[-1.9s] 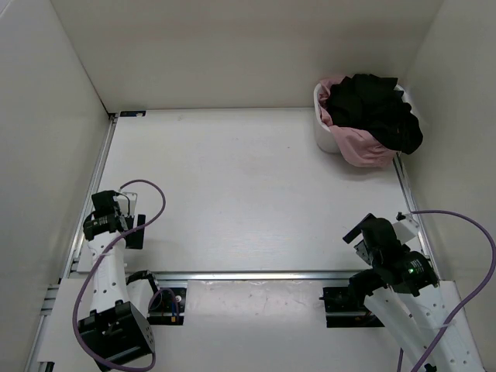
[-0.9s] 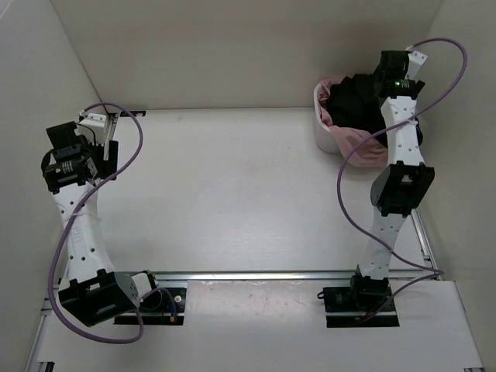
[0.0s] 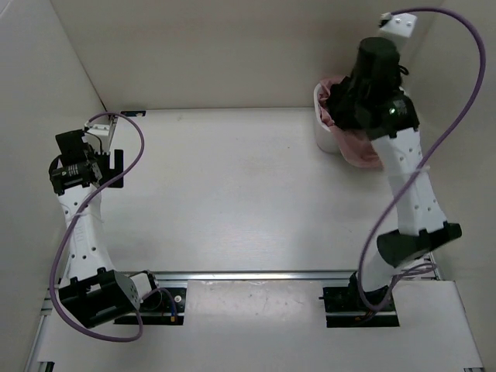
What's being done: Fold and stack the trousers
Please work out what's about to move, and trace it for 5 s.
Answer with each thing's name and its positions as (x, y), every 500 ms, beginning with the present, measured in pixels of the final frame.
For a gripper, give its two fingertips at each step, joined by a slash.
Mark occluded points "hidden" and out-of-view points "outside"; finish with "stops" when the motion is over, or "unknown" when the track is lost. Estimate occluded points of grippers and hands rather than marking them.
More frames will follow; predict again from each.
black trousers: (370, 103) (296, 107) (224, 148) (227, 196) (234, 204) (234, 203) (235, 200) (229, 199) (228, 209) (226, 210) (224, 211)
robot's left gripper: (87, 178)/(116, 179) (84, 177)/(114, 178) (79, 173)/(111, 174) (81, 178)/(112, 180) (143, 208)/(161, 217) (189, 228)/(199, 244) (199, 245)/(199, 245) (163, 176)/(163, 176) (168, 152)/(178, 165) (156, 198)/(174, 214) (160, 226)/(169, 232)
robot's right gripper: (373, 64)/(373, 64) (248, 66)/(248, 66) (138, 100)/(138, 100) (250, 130)/(261, 131) (288, 193)/(298, 196) (269, 191)/(281, 195) (277, 198)/(277, 198) (288, 183)/(288, 183) (295, 163)/(305, 167) (298, 195)/(319, 203) (275, 211)/(287, 216)

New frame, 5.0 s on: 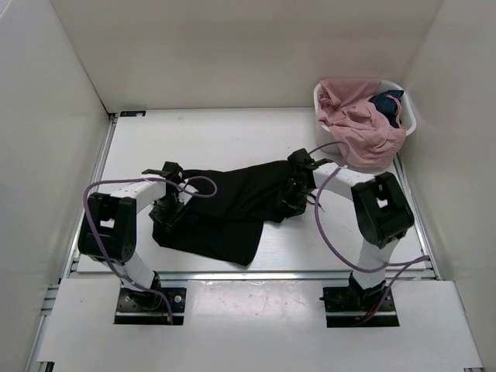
black trousers: (224, 211) (215, 209) (226, 217) (220, 216) (220, 214) (232, 182) (254, 178) (258, 199) (259, 205) (260, 207) (266, 181)
robot's left gripper: (160, 227)/(169, 232) (124, 183)/(124, 183) (125, 191)/(144, 206) (78, 226)/(105, 229) (109, 244)/(112, 244) (51, 180)/(51, 180) (60, 202)/(61, 203) (75, 258)/(98, 268) (81, 219)/(101, 222) (108, 222)/(109, 222) (72, 154)/(72, 154)
robot's right gripper: (275, 211)/(287, 216) (309, 223)/(309, 223) (323, 238)/(344, 246) (306, 201)/(328, 210) (308, 209)/(311, 211) (338, 119)/(338, 119) (366, 177)/(366, 177) (364, 206)/(364, 206) (376, 212)/(376, 212) (381, 211)/(381, 211) (395, 160)/(395, 160)

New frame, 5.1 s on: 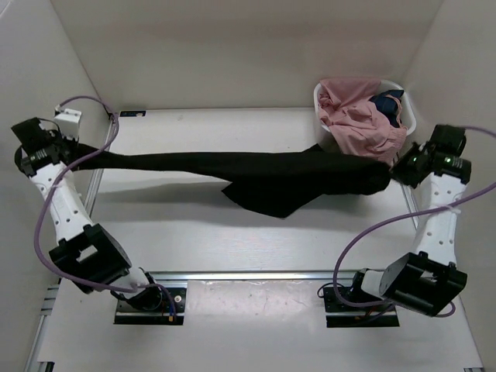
black trousers: (267, 175) (248, 207) (243, 215) (246, 211) (259, 195) (269, 181) (262, 191) (262, 191) (256, 191) (253, 207) (250, 224)
robot's left gripper: (71, 160)/(71, 160) (93, 244)/(109, 245) (86, 245)/(106, 248) (111, 245)/(112, 245) (70, 168)/(70, 168) (103, 204)/(107, 205) (87, 228)/(105, 233) (115, 197)/(132, 198) (114, 200)/(114, 200) (85, 219)/(85, 219) (94, 258)/(95, 258)
robot's right gripper: (389, 174)/(389, 174) (366, 234)/(366, 234) (367, 232)/(367, 232) (368, 233)/(368, 233) (399, 162)/(399, 162) (388, 205)/(388, 205) (373, 233)/(373, 233) (375, 230)/(375, 230) (388, 217)/(388, 217) (398, 220)/(398, 220) (396, 253)/(396, 253)

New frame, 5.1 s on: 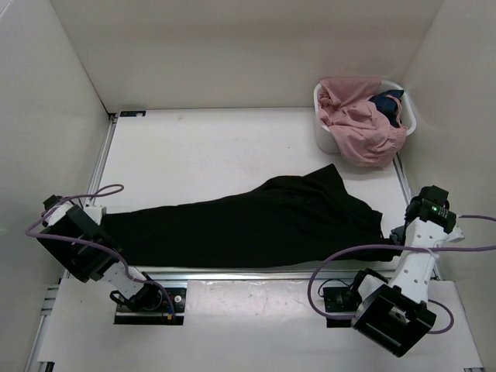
robot's left gripper: (87, 259)/(97, 259) (66, 236)/(87, 238) (104, 224)/(122, 226) (107, 232)/(126, 233) (107, 234)/(126, 235) (107, 234)/(126, 235) (88, 168)/(110, 174) (240, 154)/(251, 170) (244, 203)/(244, 203) (236, 168)/(247, 185) (279, 162)/(290, 178)
robot's right gripper: (396, 251)/(398, 255) (353, 183)/(380, 196) (277, 169)/(300, 167) (280, 185)/(280, 185) (288, 141)/(288, 141) (273, 186)/(284, 186) (304, 178)/(331, 185) (332, 201)/(354, 215) (354, 219)/(354, 219) (360, 212)/(370, 220) (352, 198)/(368, 210)

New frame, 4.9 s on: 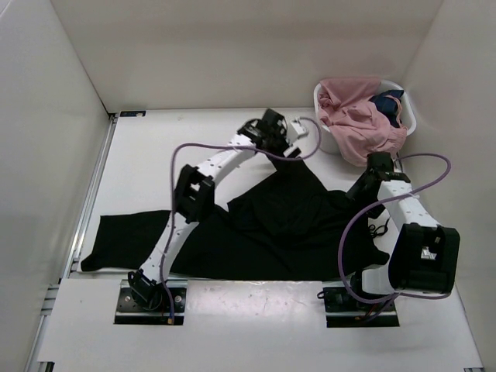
black trousers: (245, 234) (245, 234) (244, 232) (240, 228) (236, 228) (236, 228) (236, 237) (236, 243) (236, 246) (236, 244) (238, 229)
robot's left gripper: (276, 150)/(287, 167) (286, 165)/(293, 176) (268, 165)/(268, 165) (114, 114)/(114, 114) (85, 197)/(85, 197) (66, 168)/(66, 168) (91, 262)/(91, 262) (90, 275)/(90, 275) (53, 250)/(78, 255) (101, 250)/(117, 256) (107, 211)/(123, 217)
robot's right gripper: (352, 202)/(367, 214) (348, 191)/(364, 203) (356, 200)/(356, 200) (394, 185)/(394, 185) (384, 207)/(384, 207) (379, 199)/(379, 199) (375, 246)/(375, 246) (388, 254)/(388, 254) (397, 232)/(407, 252) (349, 240)/(361, 251) (356, 214)/(366, 222)

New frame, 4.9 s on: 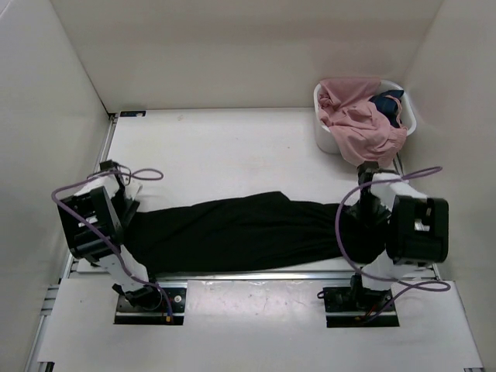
black trousers: (237, 234) (241, 216) (243, 216) (245, 216) (247, 216) (247, 217) (246, 215) (249, 217) (252, 221) stops
robot's left gripper: (106, 227)/(122, 232) (94, 197)/(116, 202) (102, 244)/(126, 243) (112, 255)/(132, 253) (119, 249)/(119, 249) (107, 214)/(107, 214) (104, 171)/(104, 171) (118, 241)/(118, 241) (114, 267)/(126, 268) (86, 230)/(110, 233) (117, 230)/(119, 230)
robot's right gripper: (353, 226)/(363, 235) (355, 193)/(370, 206) (377, 221)/(388, 236) (376, 228)/(380, 232) (383, 233)/(383, 233) (395, 214)/(395, 214) (401, 189)/(401, 189) (401, 219)/(401, 219) (388, 226)/(396, 237) (387, 212)/(403, 232) (382, 214)/(396, 232)

